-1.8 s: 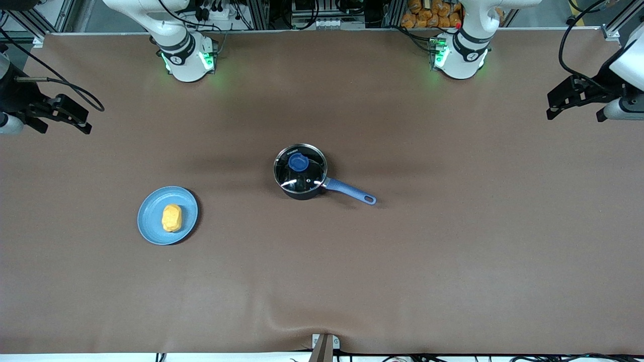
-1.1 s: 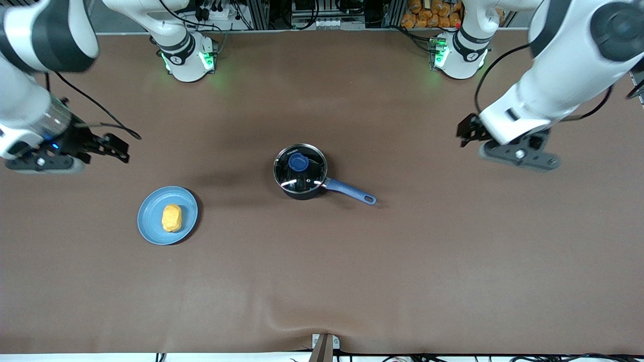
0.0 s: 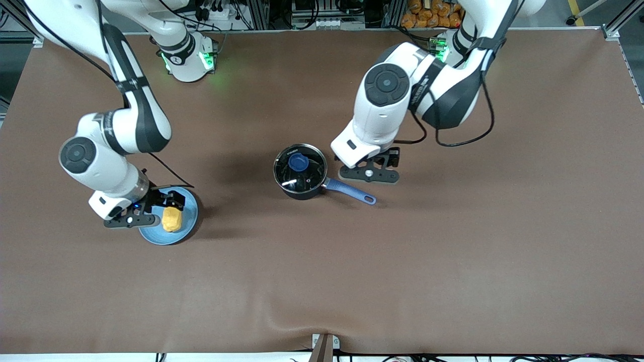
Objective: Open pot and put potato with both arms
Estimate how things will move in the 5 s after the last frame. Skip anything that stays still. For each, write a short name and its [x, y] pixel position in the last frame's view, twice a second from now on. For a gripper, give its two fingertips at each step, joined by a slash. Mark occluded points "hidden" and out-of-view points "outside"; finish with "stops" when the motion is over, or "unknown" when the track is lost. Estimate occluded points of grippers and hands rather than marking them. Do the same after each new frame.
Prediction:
glass lid with blue knob: [300, 168] [300, 168] [300, 168] [300, 168] [300, 168] [300, 168] [300, 168] [303, 168] [307, 169] [325, 168] [370, 179]
yellow potato: [172, 218] [172, 218] [172, 218] [172, 218] [172, 218] [173, 218] [185, 213] [202, 206] [219, 200] [247, 187] hidden
robot's left gripper: [348, 164]/[381, 167] [317, 168]/[348, 169] [301, 168]/[328, 157] [290, 176]/[311, 157] [292, 176]/[306, 154] [290, 173]/[303, 151] [293, 175]/[306, 153] [295, 174]/[304, 157] [296, 176]/[305, 162] [319, 171]/[330, 156] [365, 183]/[377, 167]
robot's right gripper: [150, 210]/[180, 208] [160, 220]/[187, 218] [156, 220]/[182, 219] [159, 220]/[185, 220] [162, 222]/[179, 221] [164, 221]/[181, 220] [177, 214]/[194, 213] [200, 209]/[216, 209] [219, 203]/[235, 203] [236, 191]/[253, 191] [273, 170]/[292, 170]

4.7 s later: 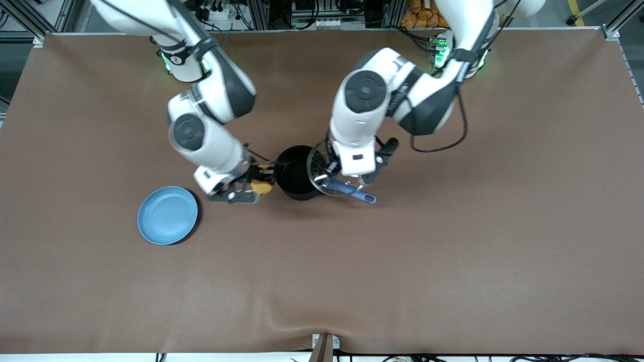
glass lid with blue knob: [337, 168] [386, 184] [433, 191] [452, 190] [457, 191] [467, 197] [475, 201] [475, 202] [470, 200] [466, 197] [465, 197]
yellow potato: [262, 179] hidden [297, 176] [301, 176] stops
robot's left gripper: [334, 172]/[346, 156] [385, 191]/[397, 175] [432, 199]/[444, 183] [452, 195]/[464, 181] [455, 198]/[468, 186] [462, 203]/[476, 192] [473, 206]/[487, 197] [474, 205]/[487, 197] [467, 202]/[481, 195] [463, 199]/[476, 192] [463, 206]/[484, 195]
robot's right gripper: [254, 182]/[271, 182] [279, 170]/[297, 171] [288, 176]/[305, 177] [294, 175]/[310, 176] [297, 176]/[313, 177] [292, 178]/[314, 180] [290, 179]/[314, 181] [285, 173]/[310, 177] [264, 173]/[293, 178] [206, 186]/[238, 193] [147, 181]/[182, 186]

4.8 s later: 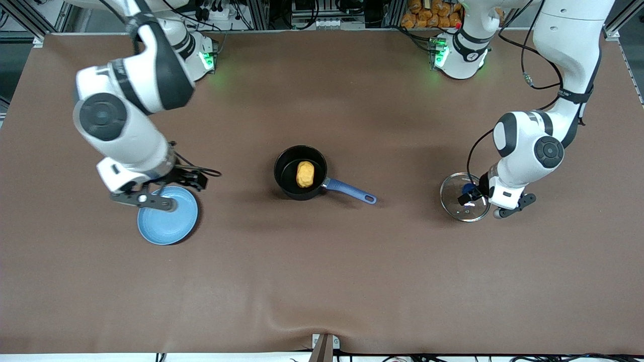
robot's left gripper: [461, 203]/[481, 192] [468, 207]/[491, 196] [477, 189]/[507, 179] [484, 170]/[517, 161] [480, 166]/[514, 158] [491, 152]/[529, 144] [502, 137]/[542, 129] [513, 110]/[556, 104] [538, 99]/[582, 97] [540, 97]/[584, 96] [543, 97]/[587, 95]
robot's right gripper: [165, 181]/[199, 188] [113, 177]/[150, 179] [65, 159]/[103, 161] [55, 128]/[95, 132] [58, 129]/[97, 132] [44, 129]/[83, 133] [44, 131]/[83, 135] [38, 128]/[78, 132] stops

